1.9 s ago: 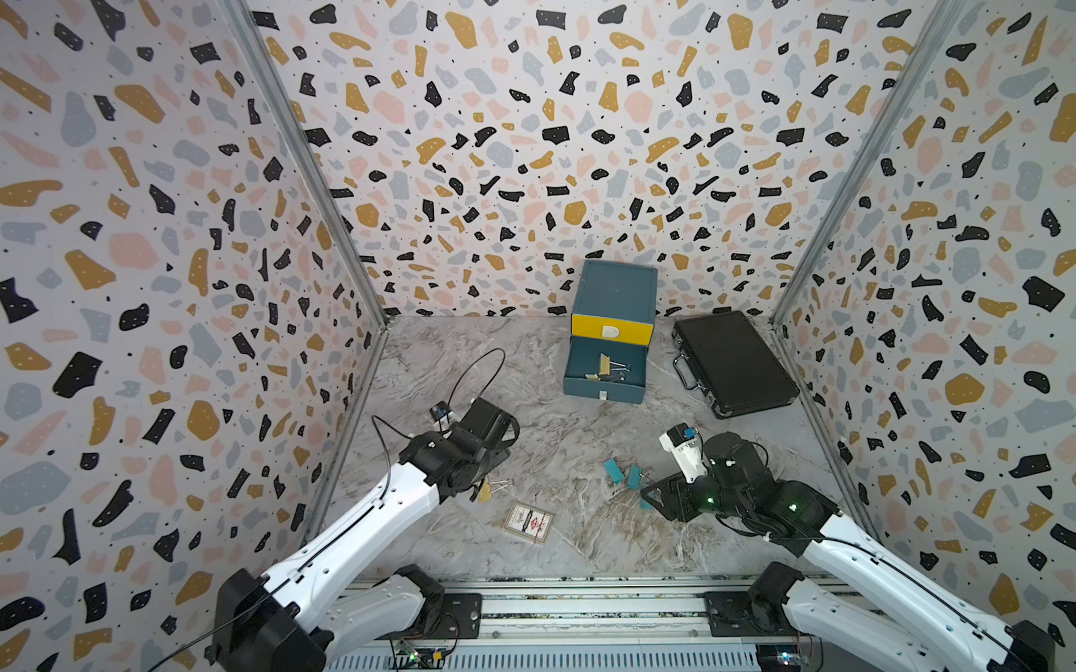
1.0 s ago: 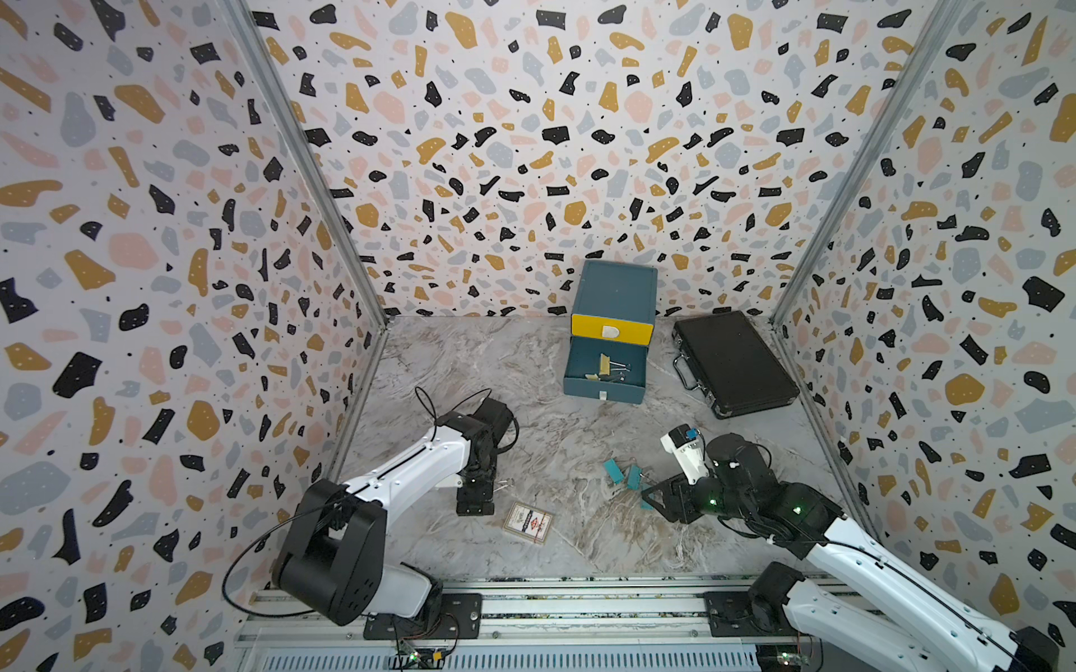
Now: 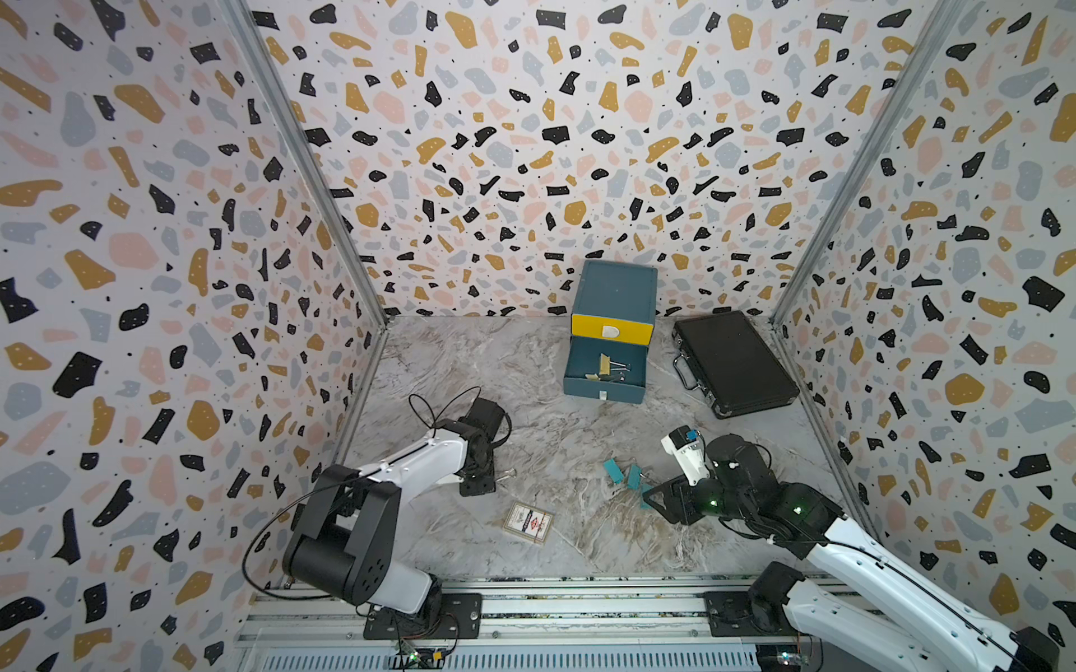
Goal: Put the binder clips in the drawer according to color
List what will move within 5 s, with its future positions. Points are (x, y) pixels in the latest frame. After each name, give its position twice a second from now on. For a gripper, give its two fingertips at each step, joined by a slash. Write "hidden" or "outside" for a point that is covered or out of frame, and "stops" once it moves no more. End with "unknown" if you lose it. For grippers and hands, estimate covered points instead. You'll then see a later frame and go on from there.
yellow binder clip: (491, 480) hidden hidden (600, 366) (600, 366) (600, 366) (603, 353) hidden hidden hidden hidden
teal middle drawer: (605, 371) (605, 371) (605, 371) (605, 371) (605, 371) (605, 371) (607, 358) (610, 344) stops
robot's left gripper: (483, 491)/(481, 469) (555, 386)/(559, 365) (587, 366)/(591, 345) (581, 363)/(592, 332) (576, 408)/(584, 397) (592, 410)/(597, 402) (597, 382)/(599, 375) (597, 366)/(600, 356) (594, 370)/(597, 356) (599, 384)/(602, 371) (605, 378)/(607, 371)
robot's right gripper: (642, 496)/(659, 488) (641, 496)/(658, 489) (643, 496)/(660, 489) (646, 494)/(663, 486) (656, 453)/(674, 446) (659, 433)/(674, 428) (656, 441)/(670, 437) (658, 445)/(671, 441) stops

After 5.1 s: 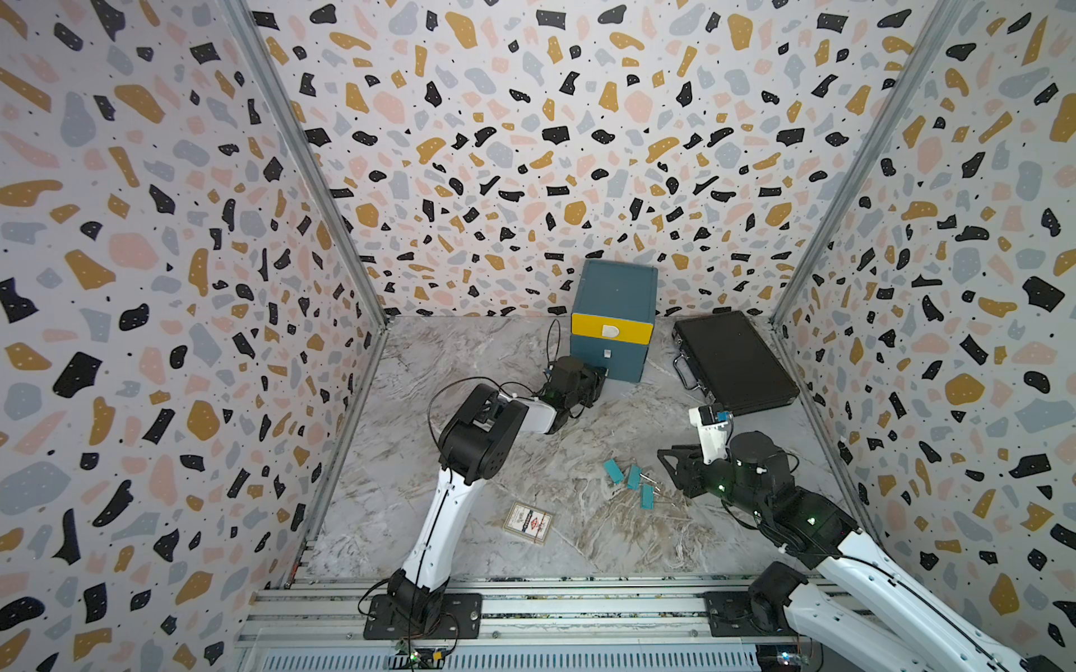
teal bottom drawer: (609, 360) (609, 361) (603, 389) stops
teal binder clip: (647, 494) (647, 494) (647, 494) (647, 494) hidden hidden hidden hidden hidden hidden (605, 408)
robot's left gripper: (607, 376)/(608, 369) (608, 375)/(608, 374) (602, 415)/(602, 414) (598, 431)/(600, 421) (580, 443)/(587, 425) (534, 444)/(550, 429) (520, 454)/(540, 444) (538, 464)/(562, 465) (558, 474)/(581, 482) (576, 467)/(598, 482) (593, 460)/(615, 480)
robot's right gripper: (658, 451)/(671, 448) (659, 452)/(672, 450) (662, 472)/(681, 472) (655, 494)/(679, 495) (635, 502)/(662, 508) (635, 500)/(654, 506) (644, 493)/(655, 496) (618, 425)/(629, 426) (603, 396)/(612, 397) (610, 387)/(635, 390) (679, 411)/(707, 417)

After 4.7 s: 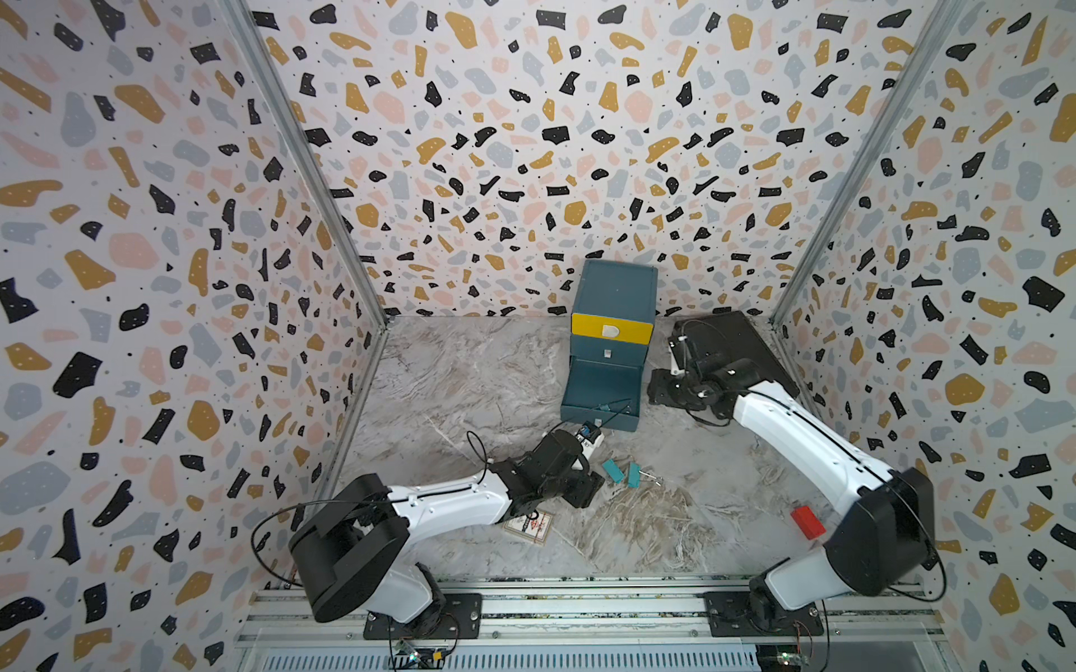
robot's left gripper: (581, 465)/(603, 482) (602, 455)/(623, 477) (606, 466)/(625, 489) (612, 462)/(627, 482) (612, 467)/(621, 478) (610, 447)/(628, 476) (615, 447)/(625, 484) (620, 445)/(624, 484) (622, 456)/(624, 480) (620, 457)/(624, 477) (603, 390)/(620, 401)
robot's right gripper: (647, 387)/(670, 392) (682, 438)/(711, 443) (685, 462)/(713, 468) (683, 480)/(710, 487) (682, 479)/(710, 487) (680, 482)/(707, 490) (679, 482)/(706, 490) (679, 485)/(707, 493) (679, 486)/(707, 494) (679, 490)/(704, 497) (669, 482)/(693, 489)

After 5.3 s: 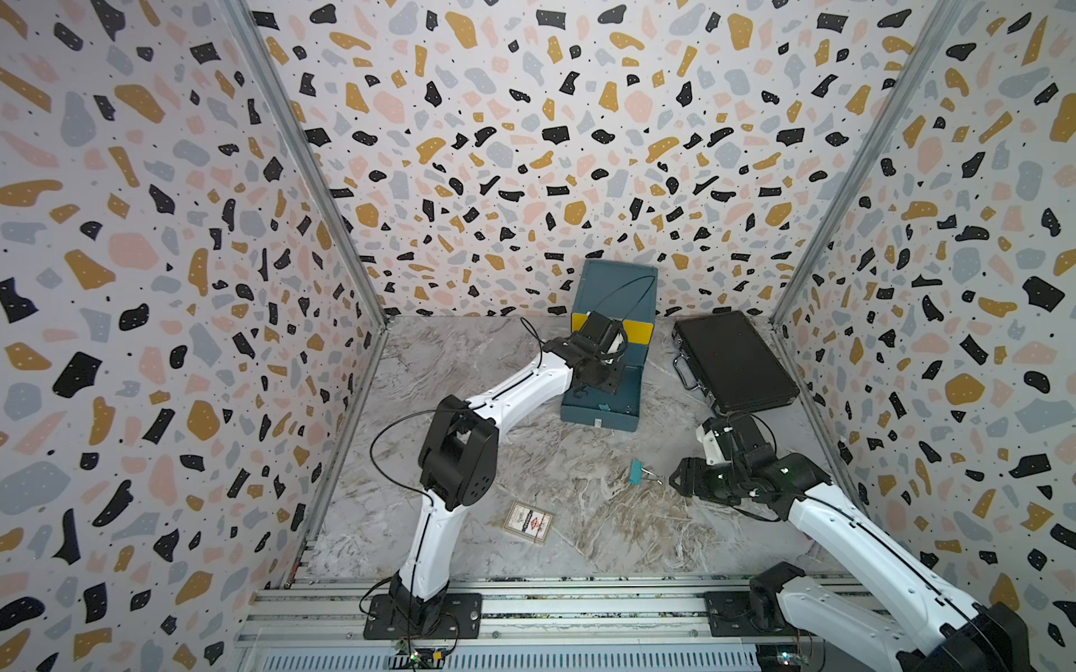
teal binder clip: (605, 408) (605, 408) (605, 408) (605, 408) (605, 408) (605, 408) (605, 408) (605, 408) (606, 406) (607, 395) (609, 386)
teal binder clip: (635, 472) (635, 472) (635, 472) hidden hidden hidden hidden hidden (601, 394) (604, 384) (607, 376)
robot's left gripper: (604, 375)/(623, 381) (589, 389)/(617, 396) (571, 383)/(602, 383) (547, 417)/(575, 412) (544, 414)/(570, 408) (548, 440)/(570, 431) (560, 461)/(578, 449) (561, 463)/(576, 449) (569, 457)/(584, 444) (589, 432)/(596, 423) (592, 403)/(598, 394)
robot's right gripper: (668, 479)/(692, 486) (657, 477)/(685, 480) (634, 467)/(657, 451) (628, 492)/(652, 462) (629, 495)/(642, 463) (629, 484)/(635, 467) (614, 413)/(627, 398) (599, 384)/(615, 373) (605, 380)/(634, 366) (662, 400)/(673, 399) (675, 436)/(682, 436)

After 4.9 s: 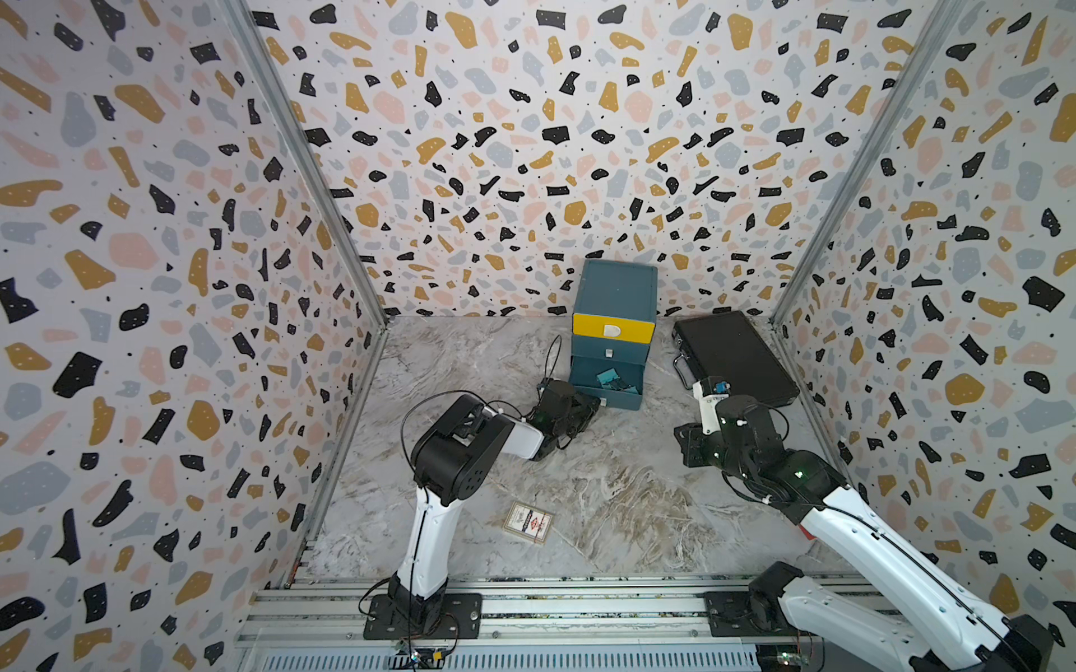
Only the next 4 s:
teal bottom drawer: (605, 381) (606, 374) (608, 366) stops
robot's left gripper: (593, 409)/(599, 400) (593, 390)/(598, 379) (590, 380)/(596, 367) (550, 394)/(563, 367) (437, 405)/(479, 388) (423, 435)/(468, 437) (422, 433)/(465, 430) (420, 423)/(462, 418) (421, 423)/(464, 418)
robot's right gripper: (674, 429)/(681, 429) (677, 451)/(683, 452) (679, 455)/(686, 455) (682, 431)/(729, 433) (722, 416)/(774, 419) (723, 434)/(769, 437) (721, 421)/(765, 427) (717, 415)/(760, 420) (717, 415)/(760, 419)

